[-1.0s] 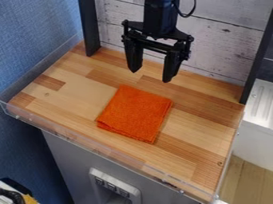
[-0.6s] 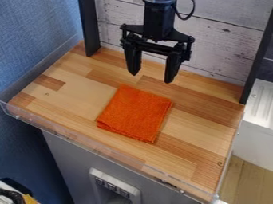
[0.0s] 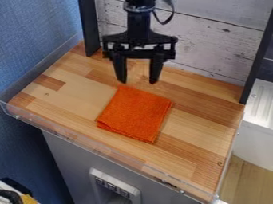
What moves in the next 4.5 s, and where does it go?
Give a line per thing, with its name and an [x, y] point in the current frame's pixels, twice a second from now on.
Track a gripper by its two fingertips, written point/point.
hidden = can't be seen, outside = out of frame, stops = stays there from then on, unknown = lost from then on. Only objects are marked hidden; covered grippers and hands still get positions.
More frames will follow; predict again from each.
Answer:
folded orange cloth: [135, 113] [135, 113] [135, 113] [136, 114] [140, 115] [151, 114] [155, 113] [158, 112] stops
black robot gripper: [124, 83]/[152, 83] [125, 98]/[135, 98] [123, 109]/[128, 108] [124, 116]/[129, 115] [135, 123]/[139, 122] [142, 117]/[149, 118] [141, 100]/[159, 104] [139, 82]/[165, 88] [133, 60]/[160, 69] [128, 46]/[156, 54]

